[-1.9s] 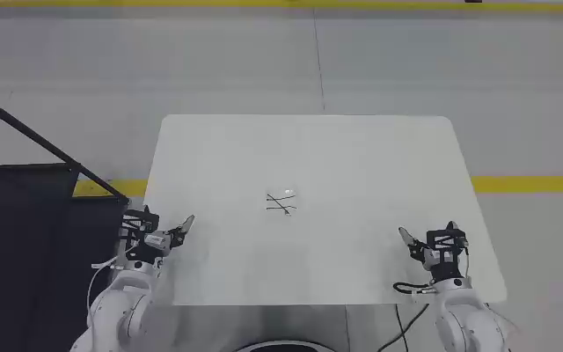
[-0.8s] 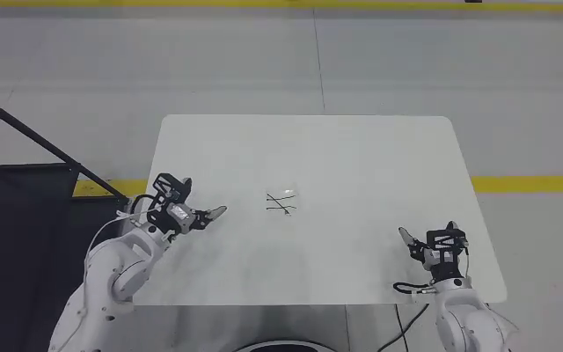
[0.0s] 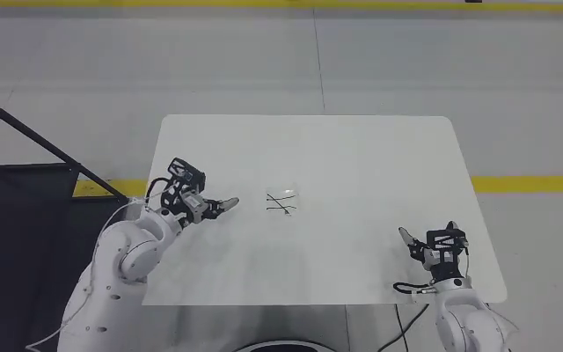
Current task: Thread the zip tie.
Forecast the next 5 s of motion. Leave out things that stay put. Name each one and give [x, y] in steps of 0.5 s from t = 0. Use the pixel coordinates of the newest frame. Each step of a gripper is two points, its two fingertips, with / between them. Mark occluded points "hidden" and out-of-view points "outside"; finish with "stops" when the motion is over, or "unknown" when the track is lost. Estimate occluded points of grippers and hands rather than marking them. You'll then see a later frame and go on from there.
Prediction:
robot's left gripper: [201, 176]/[240, 203] [227, 193]/[259, 210] [230, 196]/[261, 210] [237, 195]/[271, 199] [240, 195]/[274, 193] [245, 198]/[278, 190] [254, 197]/[276, 192] [257, 197]/[276, 192] [260, 197]/[277, 193] [262, 198]/[276, 194] [266, 198]/[274, 196]

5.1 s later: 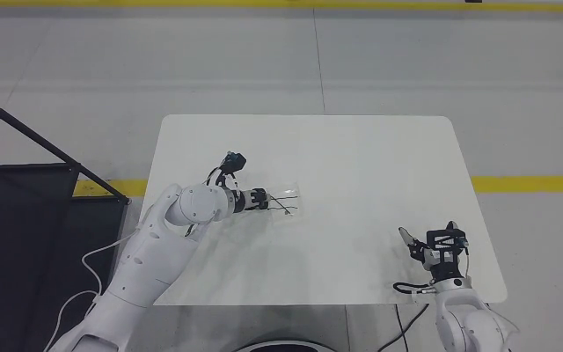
straight black zip tie: [283, 198] [281, 196] [279, 194] [274, 192] [272, 198] [268, 208] [272, 213] [276, 218] [280, 218] [288, 221] [293, 224]
robot's left gripper: [267, 198]/[274, 196] [267, 196]/[270, 196] [267, 193]/[267, 193] [259, 190]/[260, 190] [257, 196]/[257, 196] [253, 204]/[253, 204] [251, 203]/[251, 203] [259, 213]/[259, 213] [264, 213]/[264, 213] [273, 217]/[273, 217] [279, 219]/[279, 220]
robot's right gripper: [397, 228]/[453, 223] [397, 228]/[453, 223] [397, 228]/[453, 223] [397, 228]/[453, 223] [395, 229]/[451, 222] [349, 247]/[393, 217] [345, 246]/[386, 216] [320, 265]/[328, 230] [322, 252]/[322, 227] [319, 253]/[316, 229] [320, 237]/[310, 226]

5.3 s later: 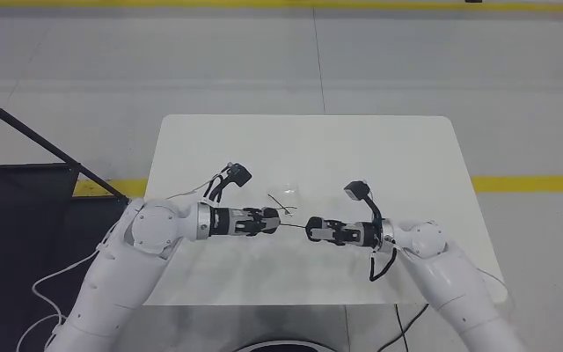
straight black zip tie: [296, 225] [297, 226] [297, 227] [298, 226] [298, 217] [300, 210] [304, 201] [306, 193] stops
robot's left gripper: [281, 221]/[281, 221] [284, 221]/[284, 222] [284, 222]/[284, 223] [281, 217]/[287, 222] [263, 199]/[278, 209] [262, 199]/[278, 207] [267, 196]/[283, 205] [286, 193]/[301, 201] [293, 190]/[304, 195] [295, 189]/[304, 193] [299, 190]/[304, 192]
robot's right gripper: [312, 233]/[307, 226] [305, 230]/[303, 228] [303, 229]/[302, 228] [303, 229]/[303, 229] [308, 219]/[308, 219] [309, 218]/[309, 218] [311, 201]/[311, 201] stops

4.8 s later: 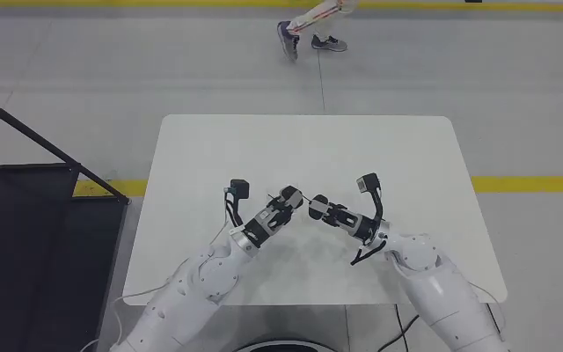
straight black zip tie: [304, 196] [304, 197] [304, 197] [304, 196] [304, 196] [302, 194] [295, 188] [280, 185] [265, 186] [251, 186] [242, 191]
robot's left gripper: [298, 190]/[303, 192] [300, 190]/[303, 191] [301, 191]/[305, 192] [303, 192]/[304, 192] [302, 191]/[307, 193] [305, 192]/[305, 192] [291, 179]/[292, 179] [271, 175]/[271, 175] [267, 178]/[267, 178] [251, 176]/[251, 176] [240, 182]/[240, 182]
robot's right gripper: [308, 201]/[308, 201] [308, 201]/[308, 201] [308, 201]/[308, 201] [309, 201]/[309, 201] [309, 200]/[309, 200] [310, 200]/[310, 200] [325, 200]/[320, 202] [321, 208]/[331, 204] [321, 208]/[331, 204] [307, 213]/[337, 203] [280, 227]/[327, 205]

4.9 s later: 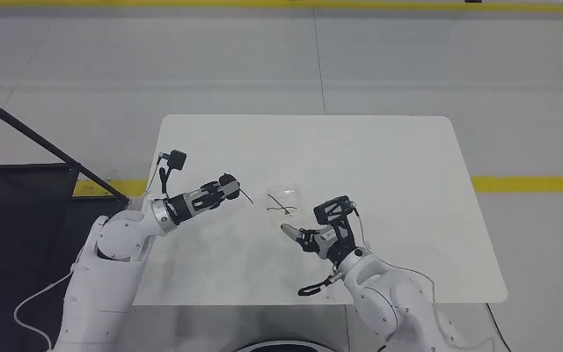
straight black zip tie: [242, 191] [244, 193] [242, 190] [233, 182] [231, 180] [210, 172] [199, 172] [201, 172] [202, 172] [209, 175] [234, 190]
robot's left gripper: [240, 182]/[240, 182] [243, 183]/[243, 183] [240, 181]/[240, 181] [229, 171]/[229, 171] [229, 171]/[229, 172] [203, 164]/[203, 164] [196, 166]/[196, 166] [198, 165]/[198, 165] [199, 165]/[199, 165] [205, 167]/[205, 167] [233, 181]/[233, 182]
robot's right gripper: [280, 227]/[327, 205] [260, 238]/[308, 204] [247, 245]/[291, 205] [240, 240]/[279, 197] [244, 237]/[281, 196] [248, 221]/[285, 188] [256, 213]/[280, 192] [261, 208]/[276, 195] [266, 203]/[272, 198] [271, 193]/[271, 193] [287, 190]/[287, 190]

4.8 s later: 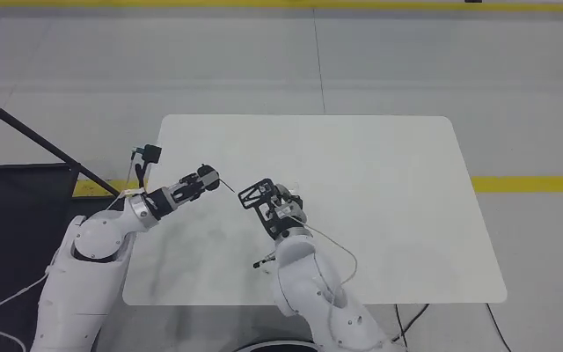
straight black zip tie: [221, 180] [250, 202] [261, 213] [270, 219] [276, 220] stops
wavy black zip tie: hidden [298, 210] [293, 208] [288, 210] [282, 213] [274, 210] [272, 208] stops
robot's left gripper: [219, 172]/[219, 172] [250, 192]/[250, 193] [261, 205]/[261, 206] [277, 213]/[277, 213] [281, 216]/[281, 216] stops
robot's right gripper: [278, 188]/[278, 188] [298, 199]/[298, 198] [293, 195]/[293, 195] [289, 211]/[289, 211] [288, 209]/[289, 209] [278, 206]/[279, 206] [279, 204]/[279, 204] stops

